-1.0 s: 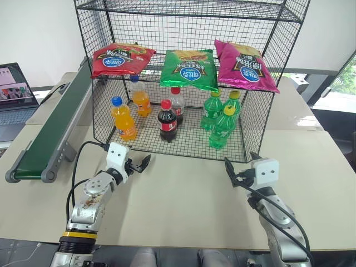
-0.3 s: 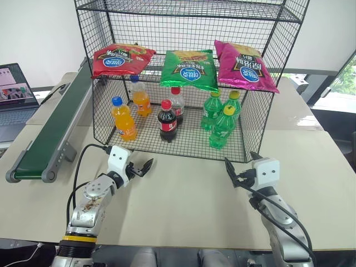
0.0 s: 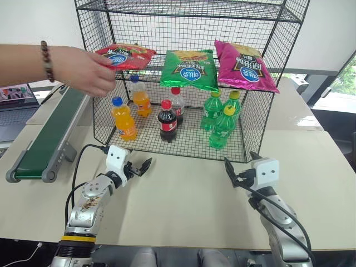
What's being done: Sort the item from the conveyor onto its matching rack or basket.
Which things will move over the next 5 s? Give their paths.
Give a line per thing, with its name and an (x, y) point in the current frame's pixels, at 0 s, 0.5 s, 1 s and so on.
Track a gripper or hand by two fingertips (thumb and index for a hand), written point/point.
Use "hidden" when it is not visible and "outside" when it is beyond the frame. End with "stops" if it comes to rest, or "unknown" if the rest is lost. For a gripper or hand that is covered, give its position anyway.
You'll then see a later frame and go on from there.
red chip bag: (123, 57) (22, 66) (86, 63) (74, 78) (62, 94) (53, 110) (44, 127) (32, 148) (20, 168) (26, 122) (75, 65)
left gripper: (152, 158)/(132, 150) (151, 157)/(131, 149) (149, 155)/(129, 147) (128, 152)/(109, 148) (89, 163)/(74, 156) (55, 176)/(42, 162) (27, 190)/(16, 169) (17, 186)/(10, 172) (8, 181)/(4, 176) (23, 126)/(20, 121) (69, 64)/(67, 58)
right gripper: (225, 157)/(250, 151) (224, 157)/(249, 151) (221, 158)/(246, 151) (207, 156)/(229, 141) (193, 157)/(209, 134) (180, 160)/(191, 130) (169, 164)/(175, 127) (172, 172)/(175, 133) (174, 181)/(174, 140) (170, 161)/(176, 123) (170, 138)/(186, 104)
human hand: (112, 62)/(115, 71) (16, 49)/(28, 58) (77, 67)/(81, 73) outside outside outside outside outside outside outside outside

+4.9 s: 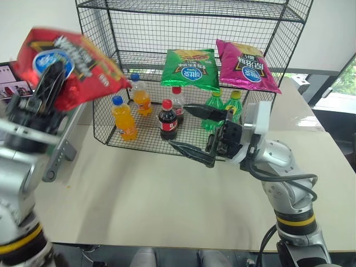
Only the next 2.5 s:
red chip bag: (69, 68) (101, 54) (118, 61) (132, 58) stops
left gripper: (62, 67)/(60, 61) (95, 50)/(93, 45) (110, 64)/(108, 59) (124, 59)/(123, 54) (126, 64)/(121, 47) (123, 80)/(113, 54)
right gripper: (169, 141)/(183, 106) (177, 124)/(199, 93) (179, 121)/(203, 91) (183, 103)/(213, 72) (184, 99)/(216, 68) (185, 103)/(215, 73)

